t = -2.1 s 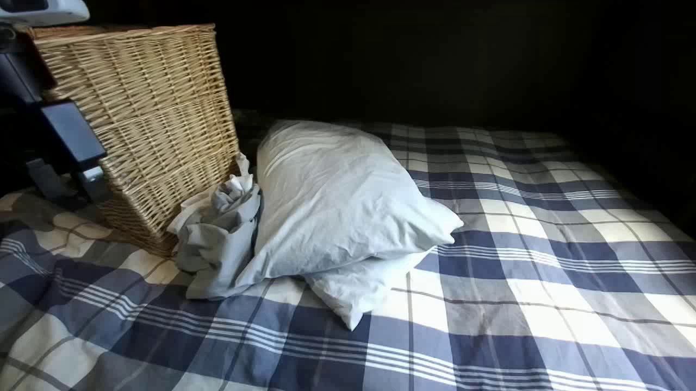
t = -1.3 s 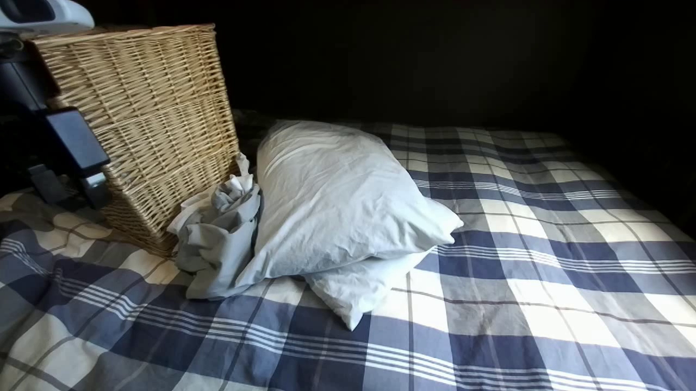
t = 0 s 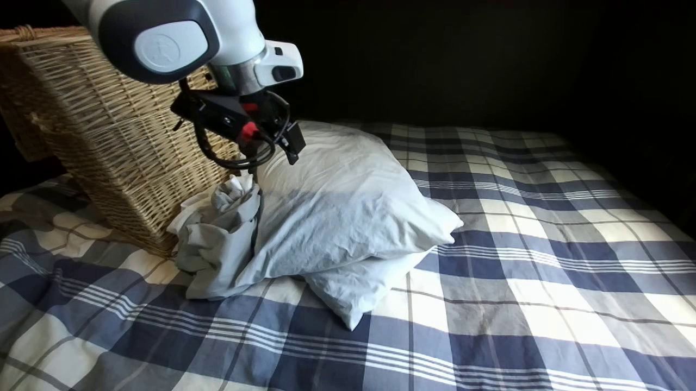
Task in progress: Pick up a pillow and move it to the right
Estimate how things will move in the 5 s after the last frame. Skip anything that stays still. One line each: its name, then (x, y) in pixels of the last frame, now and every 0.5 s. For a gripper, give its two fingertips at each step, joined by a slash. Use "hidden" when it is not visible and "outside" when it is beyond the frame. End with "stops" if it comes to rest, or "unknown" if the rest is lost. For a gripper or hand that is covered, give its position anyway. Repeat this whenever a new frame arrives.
white pillow: (335, 201) (335, 201) (335, 201) (335, 201) (335, 203) (335, 203) (337, 196) (346, 194) (355, 192) stops
gripper: (294, 162)/(261, 147) (308, 164)/(276, 150) (317, 156)/(287, 142) (339, 167)/(310, 157) (350, 185)/(336, 180) (346, 186)/(346, 186) (347, 165)/(347, 165) (368, 109)/(368, 109) (426, 34)/(426, 34) (437, 108)/(424, 104) (395, 149)/(368, 145)

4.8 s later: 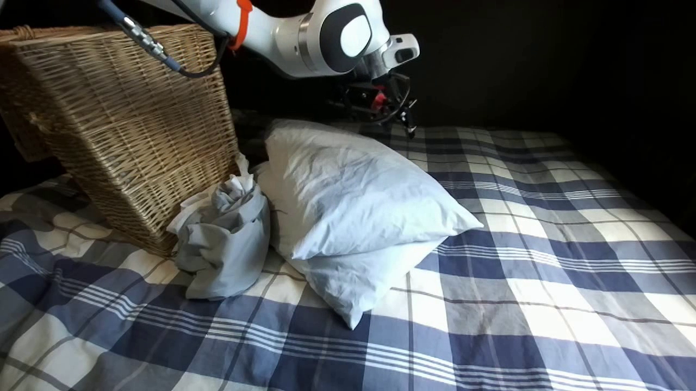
white pillow: (357, 192) (357, 192) (357, 192) (357, 192) (357, 192) (357, 194) (357, 193) (357, 193) (358, 194) (360, 192) (369, 174)
gripper: (413, 138)/(392, 133) (370, 151)/(340, 152) (353, 145)/(321, 150) (329, 139)/(297, 148) (312, 159)/(281, 174) (312, 184)/(284, 202) (313, 174)/(288, 195) (316, 175)/(294, 199) (312, 190)/(299, 206) (314, 190)/(309, 195) (334, 133)/(331, 139)

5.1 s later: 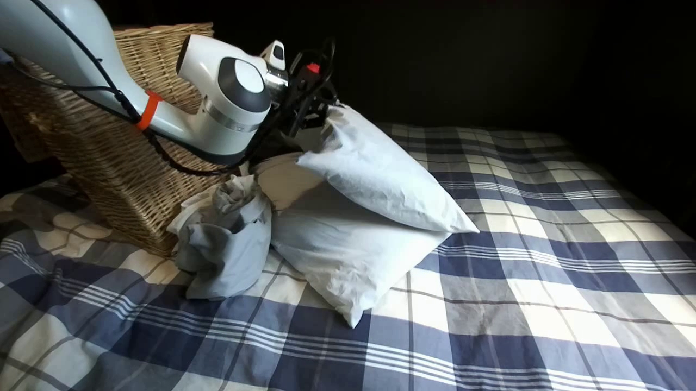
white pillow: (372, 168) (388, 156) (405, 144) (447, 123) (507, 96) (562, 99) (599, 224) (623, 266) (628, 272) stops
gripper: (343, 110)/(340, 116) (372, 75)/(370, 82) (377, 75)/(376, 82) (410, 64)/(409, 71) outside/(470, 5) outside outside (519, 43)/(518, 90) (457, 93)/(450, 130) (451, 71)/(435, 107) (450, 65)/(429, 98)

